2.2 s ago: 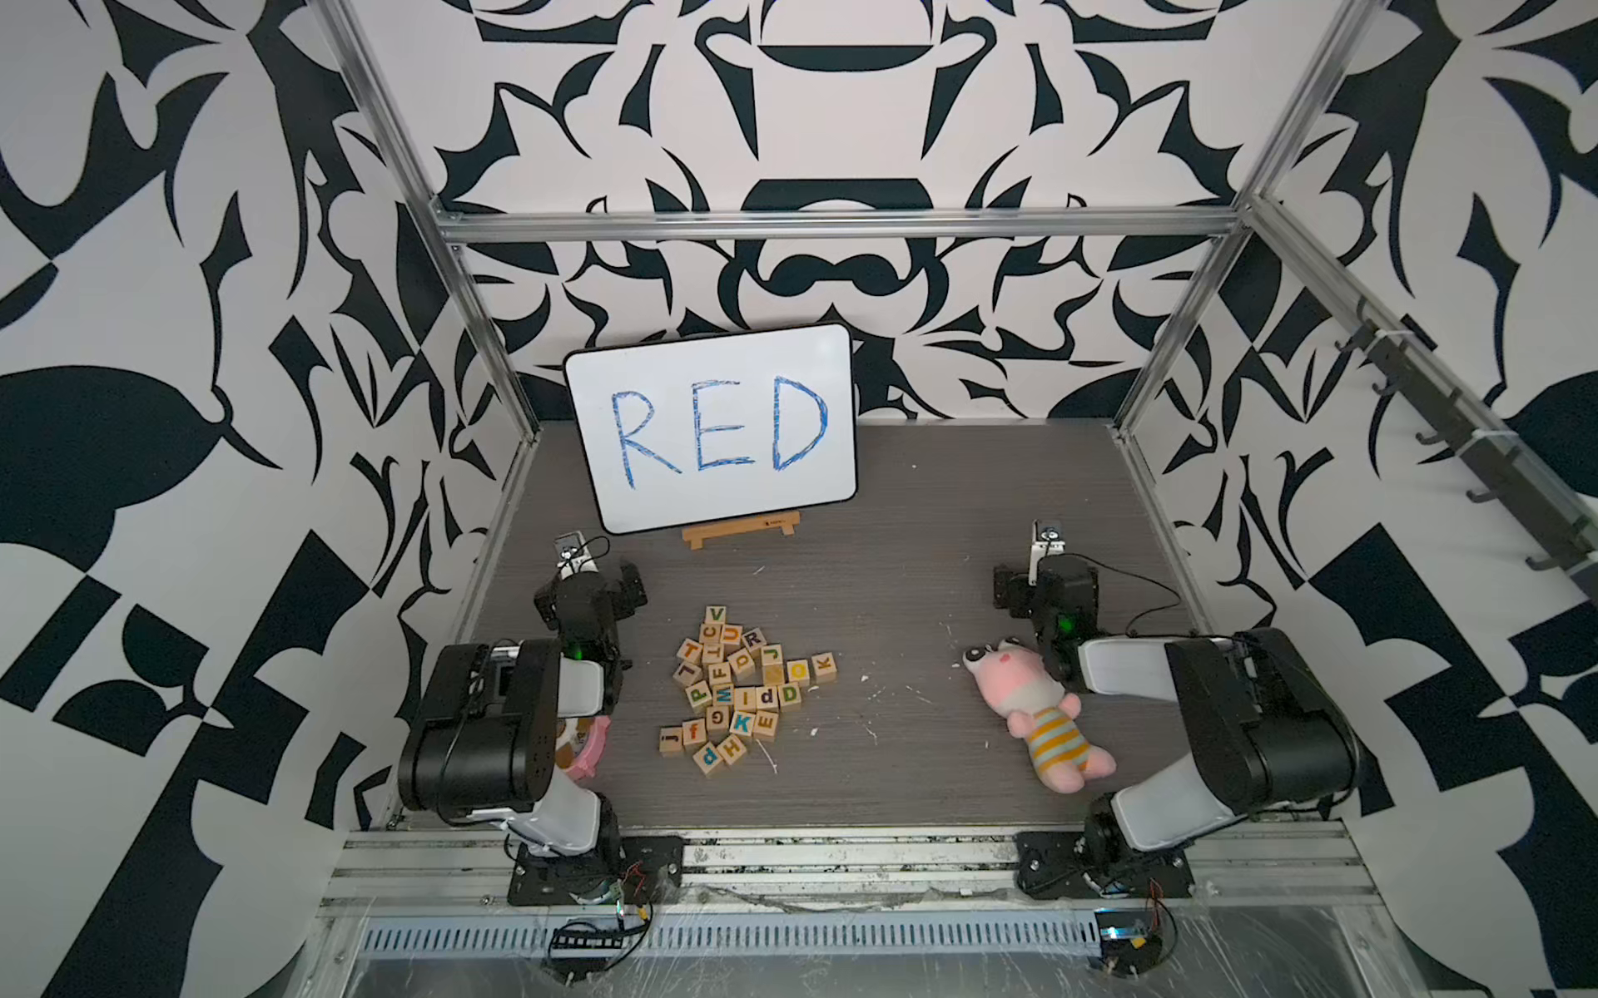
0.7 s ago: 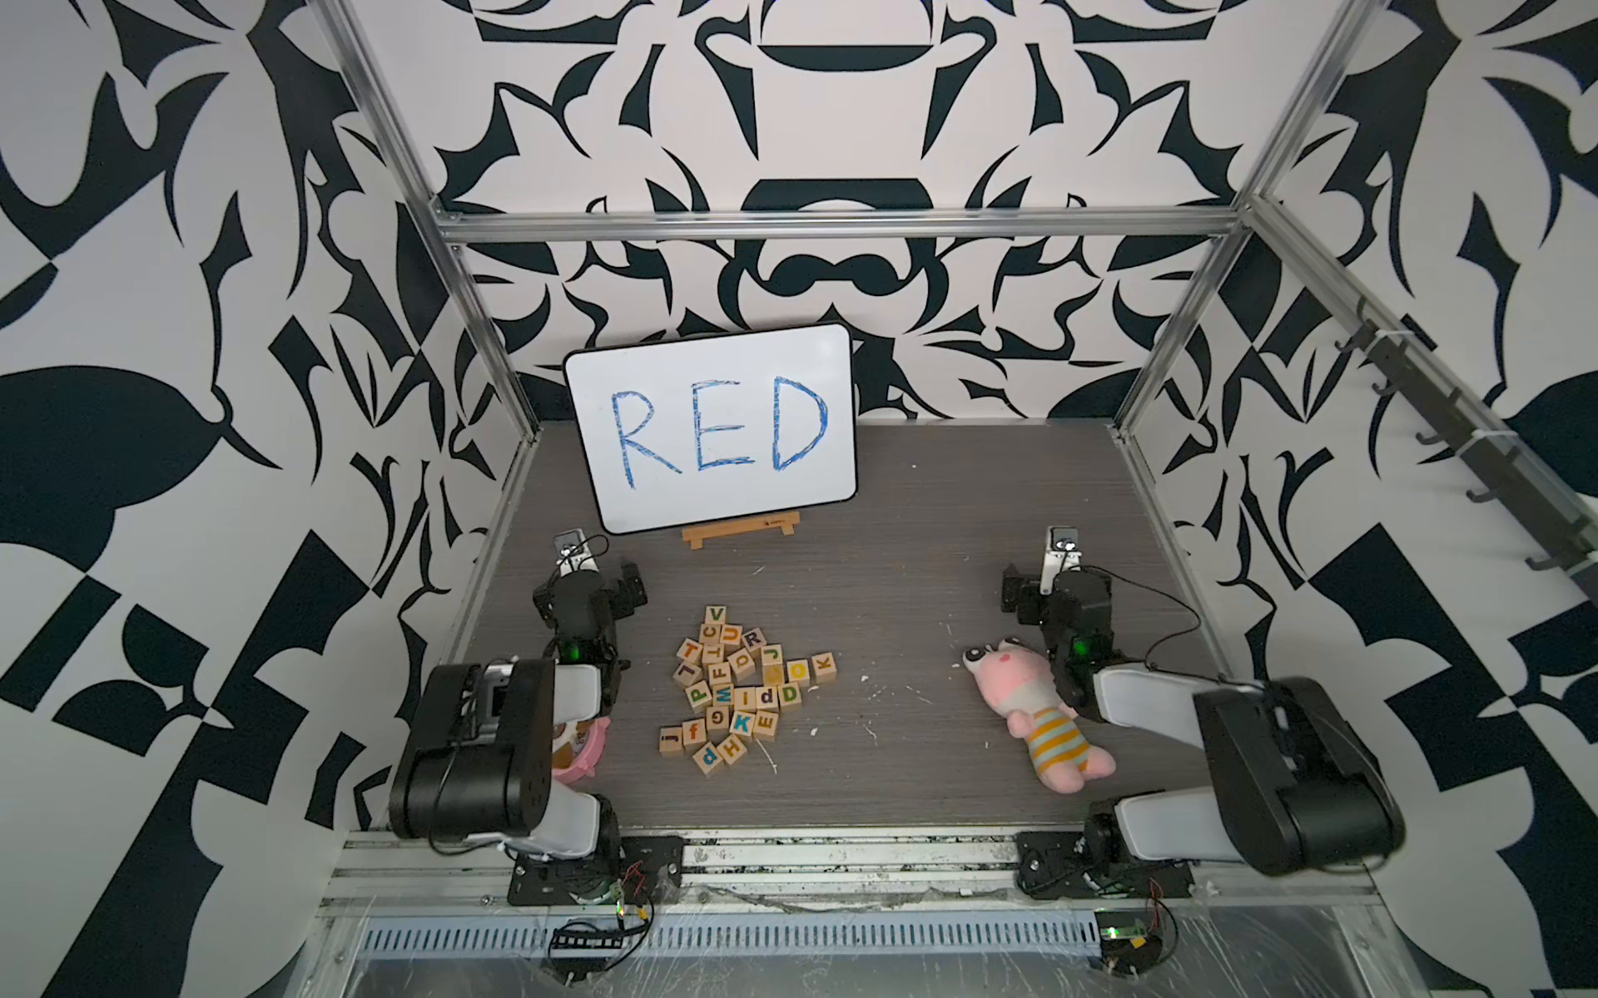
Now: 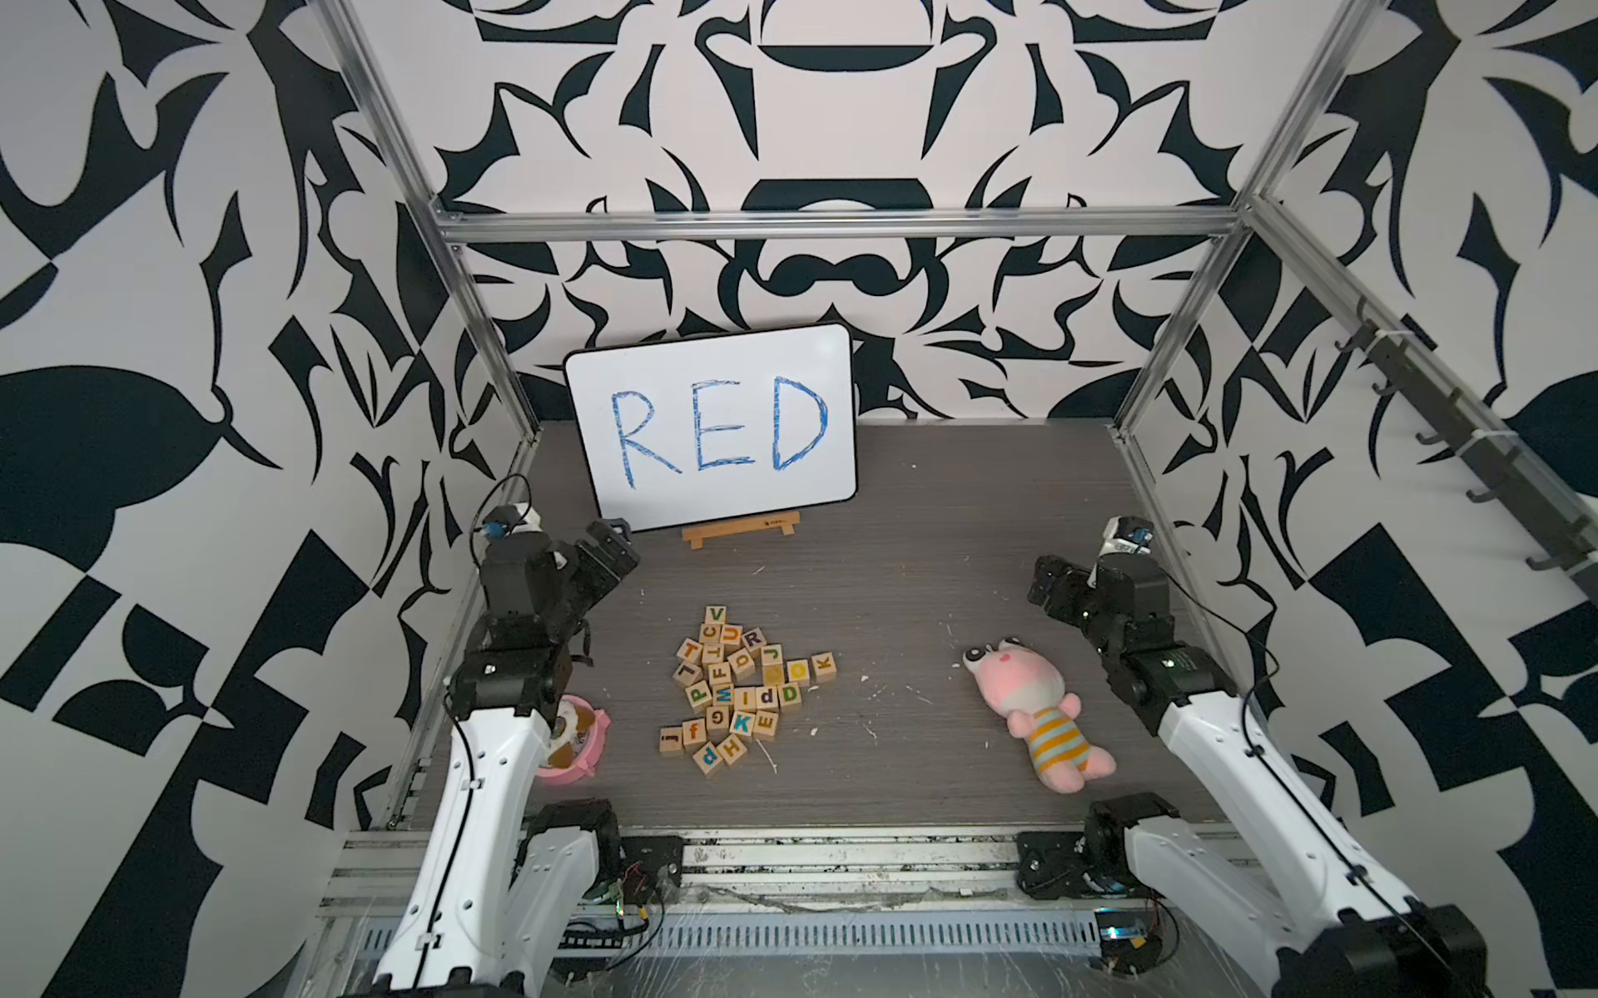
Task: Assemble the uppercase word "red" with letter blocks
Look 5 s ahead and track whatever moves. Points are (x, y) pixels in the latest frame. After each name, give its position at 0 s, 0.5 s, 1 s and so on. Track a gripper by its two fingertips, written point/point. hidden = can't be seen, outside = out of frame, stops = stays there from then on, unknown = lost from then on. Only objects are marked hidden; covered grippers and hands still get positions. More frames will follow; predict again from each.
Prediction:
left gripper: (594, 524)/(627, 531) (646, 560)/(679, 585) (640, 581)/(675, 605) stops
right gripper: (1034, 589)/(1054, 559) (972, 588)/(982, 557) (841, 625)/(838, 585) (758, 653)/(752, 615) (742, 656)/(734, 619) (744, 656)/(740, 621) (745, 654)/(747, 623) (747, 651)/(754, 626) (747, 651)/(754, 626) (757, 639)/(762, 614) (766, 610)/(773, 586)

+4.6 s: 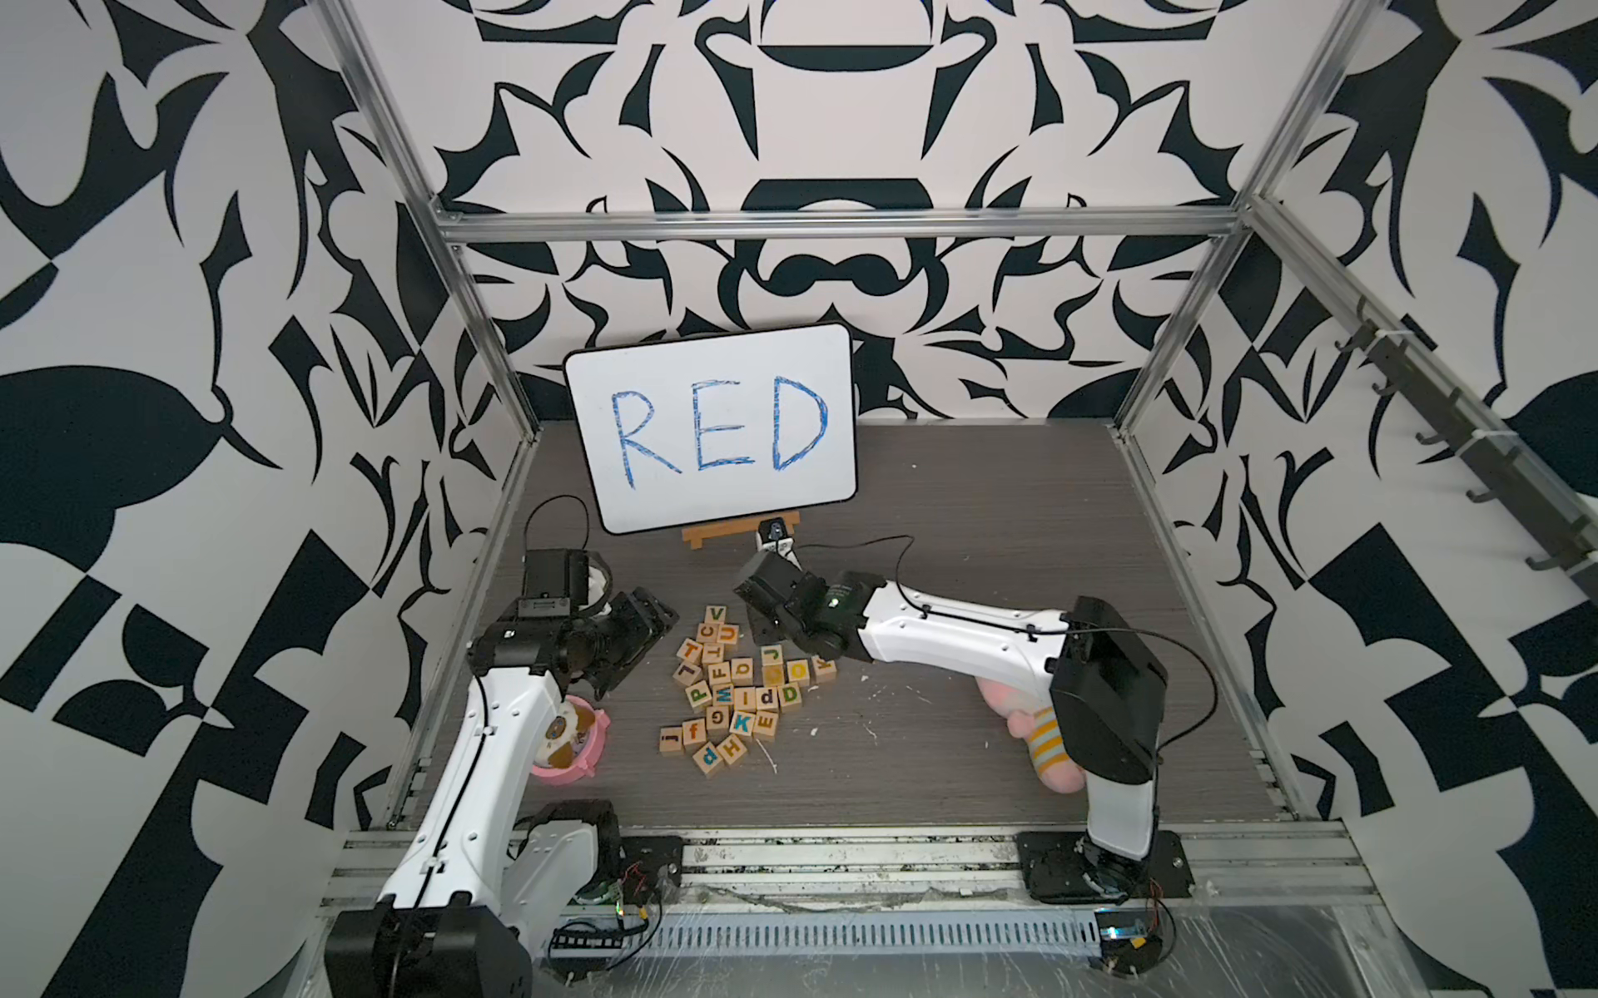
left gripper: (642, 589)/(677, 614) (645, 589)/(680, 615) (650, 590)/(685, 618) (682, 595)/(715, 625) (684, 596)/(717, 626) (674, 601)/(704, 631) stops
right gripper: (759, 636)/(764, 611) (768, 603)/(776, 580) (774, 579)/(785, 556) (776, 571)/(794, 552) (774, 569)/(799, 551) (784, 596)/(792, 556) (801, 708)/(790, 670) (806, 773)/(786, 735) (789, 762)/(777, 725) (765, 744)/(767, 709) (759, 735)/(767, 709)

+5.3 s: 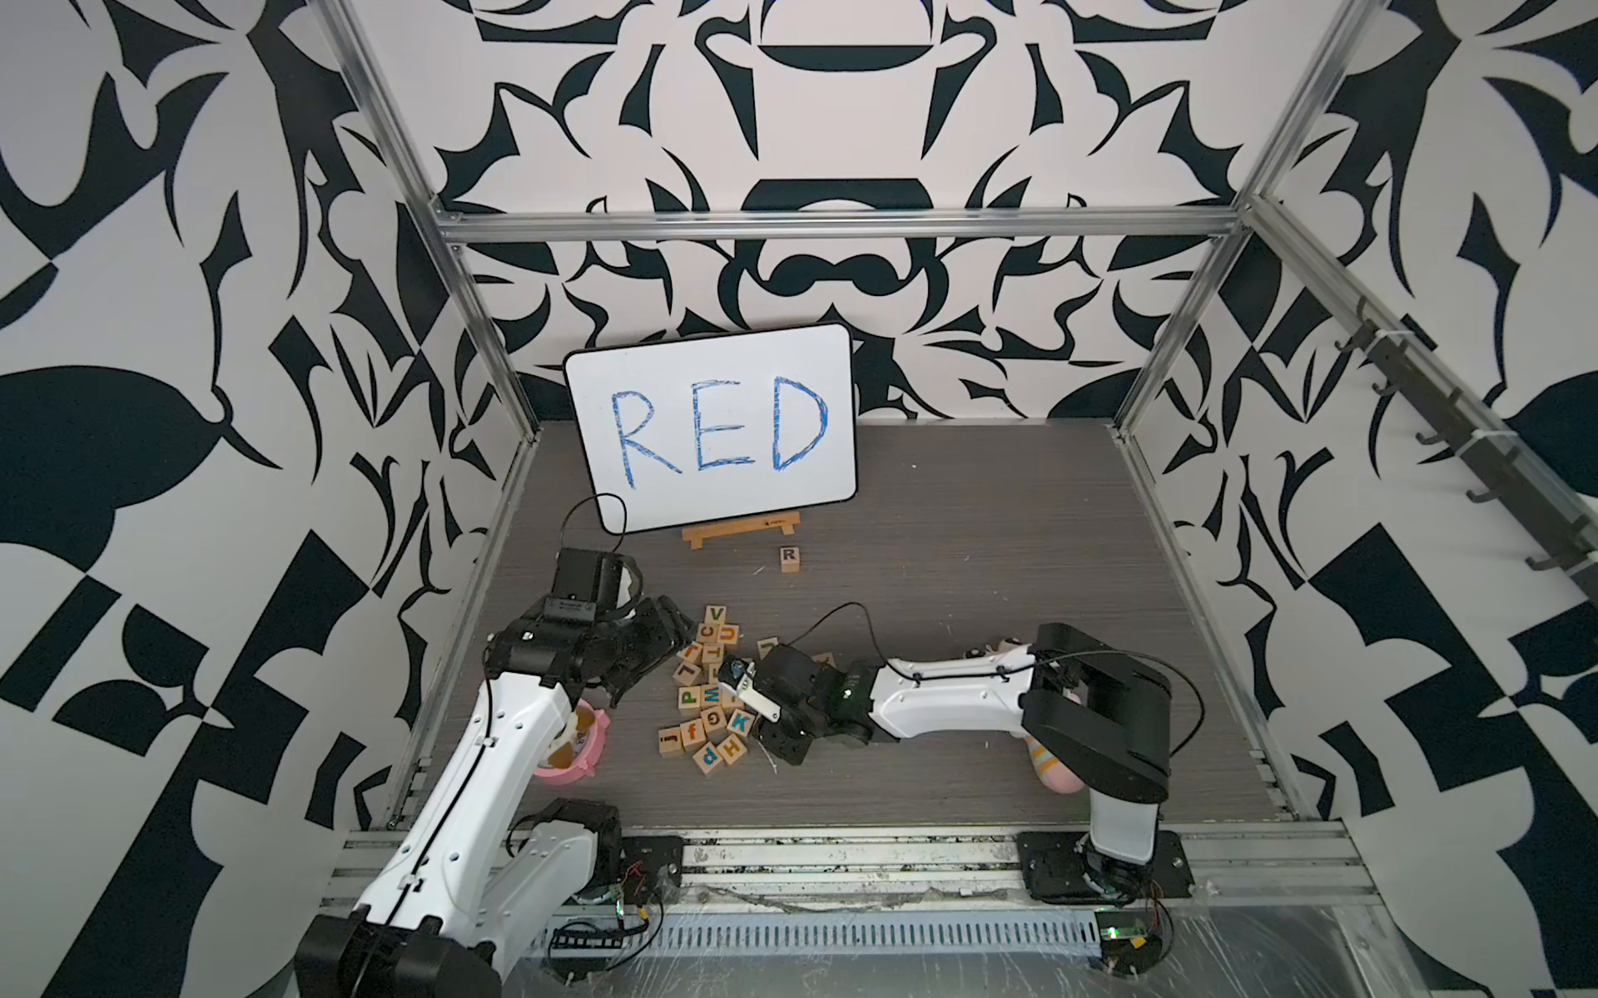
right gripper: (759, 734)/(767, 709) (779, 746)/(784, 721) (813, 729)/(819, 703) (844, 656)/(852, 630) (814, 604)/(825, 585) (809, 593)/(825, 577) (804, 584)/(824, 571) stops

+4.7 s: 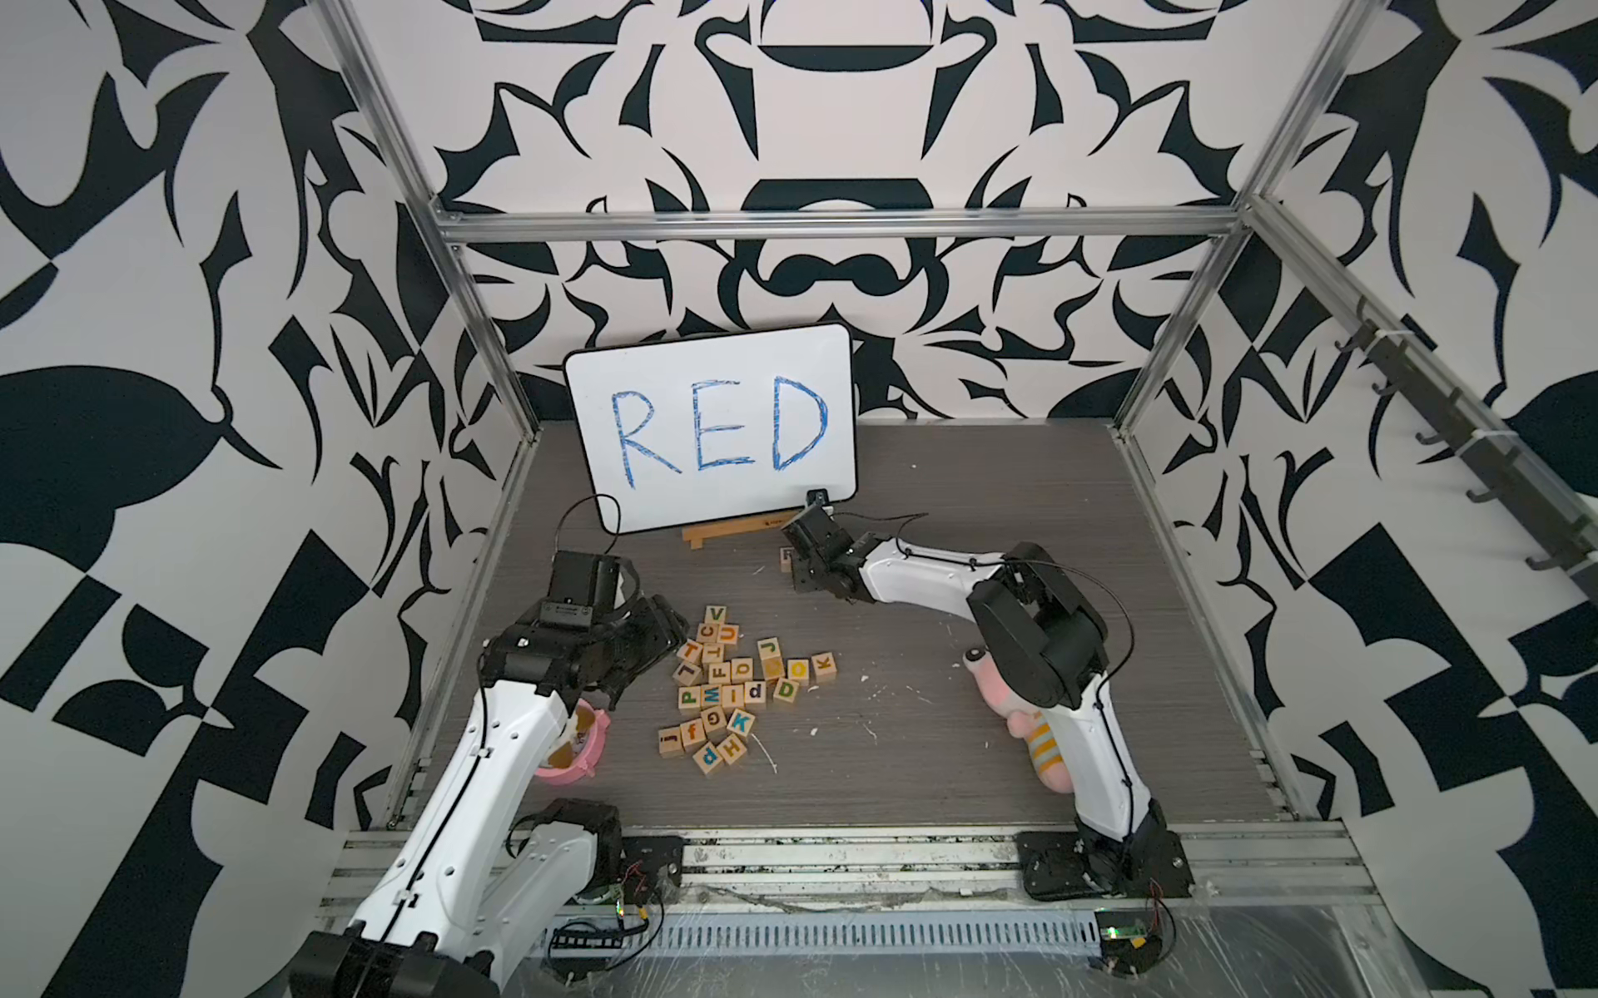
right gripper: (796, 579)/(816, 566) (796, 576)/(816, 564) (796, 574)/(816, 561) (799, 574)/(820, 561) (802, 574)/(824, 561) (807, 580)/(828, 567) (809, 589)/(829, 576) (804, 583)/(825, 570) (809, 580)/(831, 565) (806, 630)/(818, 599) (768, 699)/(778, 660)

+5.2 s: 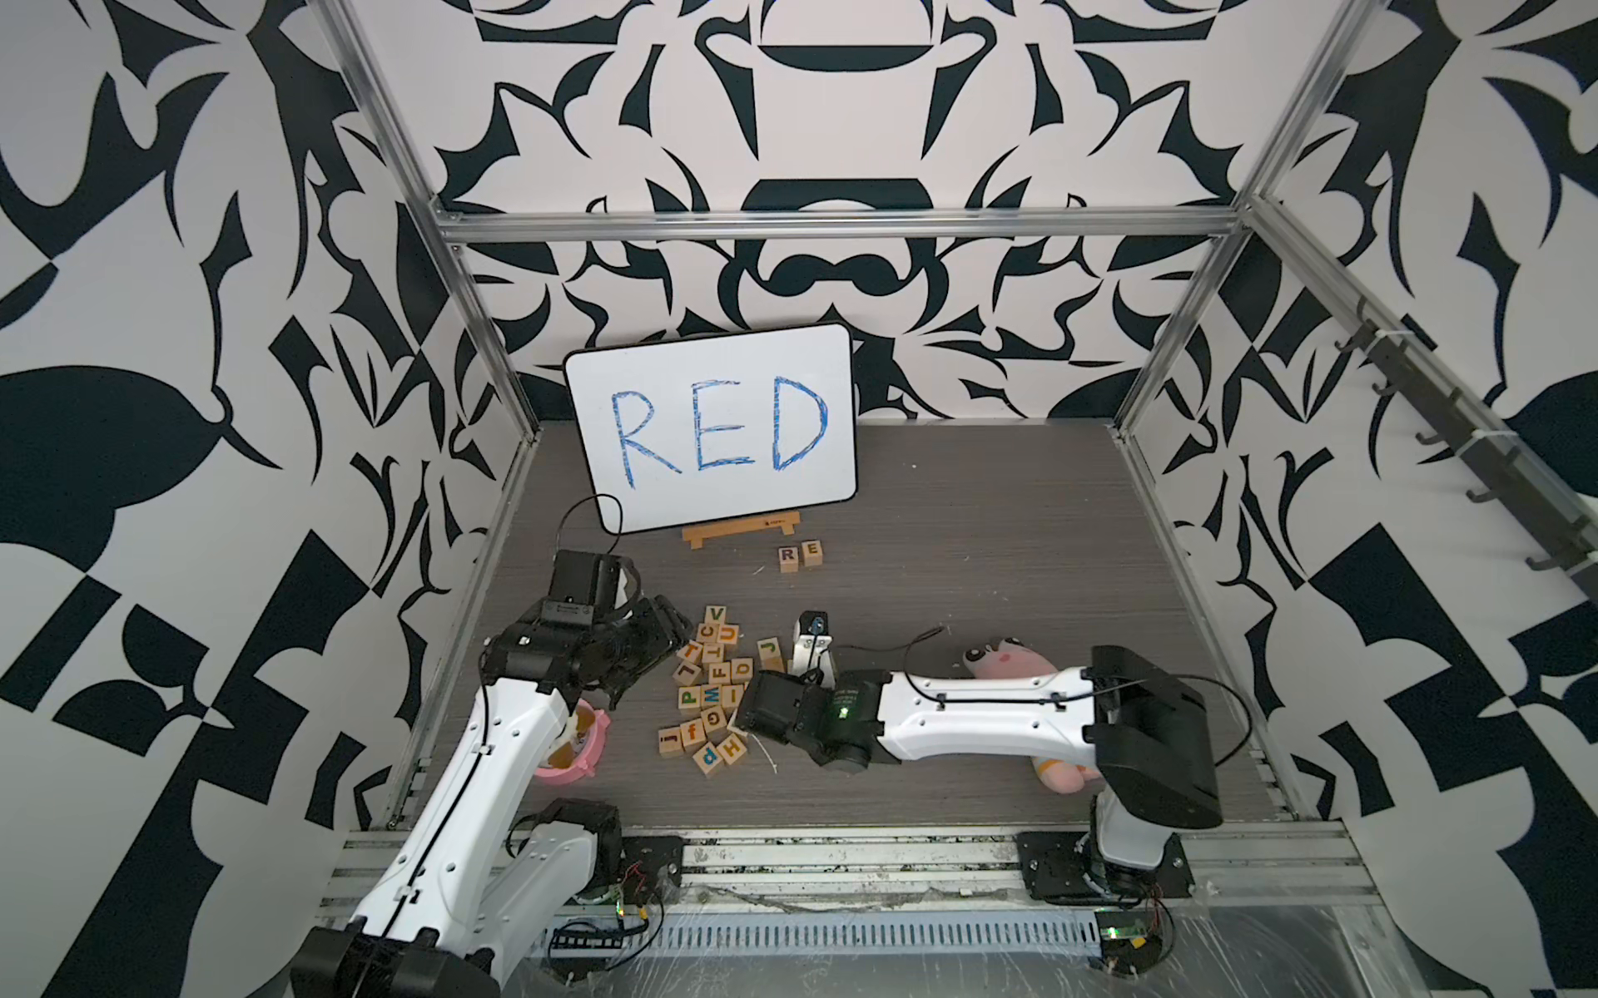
right gripper: (744, 721)/(759, 686) (727, 726)/(744, 691) (727, 719)/(747, 686) (732, 716)/(752, 686) (735, 713)/(753, 684) (737, 709)/(754, 685) (737, 709)/(754, 686) (740, 703)/(756, 681) (828, 644)/(841, 622) (846, 579)/(864, 564) (834, 569)/(854, 559)

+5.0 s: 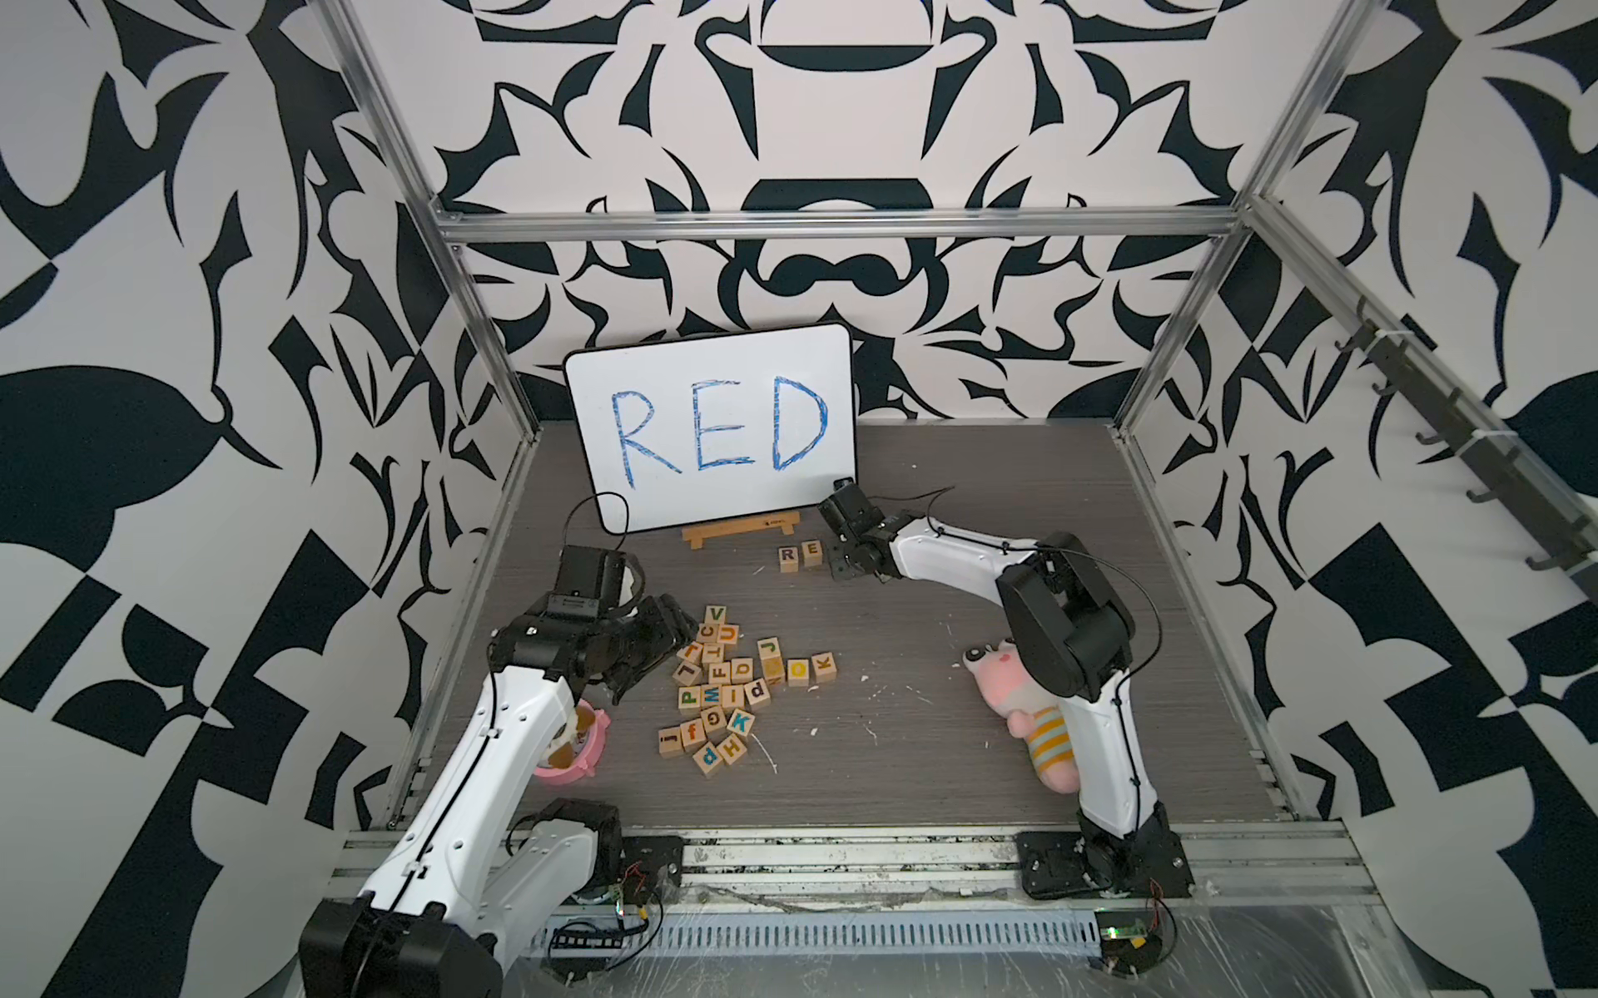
left gripper: (667, 596)/(697, 626) (669, 596)/(699, 626) (669, 596)/(699, 626) (669, 596)/(699, 626) (685, 586)/(714, 619) (765, 549)/(787, 594) (766, 541)/(790, 562) (680, 558)/(737, 544) (561, 602)/(652, 558) (519, 622)/(615, 571) (529, 610)/(622, 570)
right gripper: (834, 569)/(854, 559) (826, 559)/(849, 549) (824, 559)/(850, 549) (828, 561)/(855, 549) (855, 579)/(877, 550) (921, 581)/(978, 570) (970, 578)/(1049, 582) (1005, 574)/(1100, 582) stops

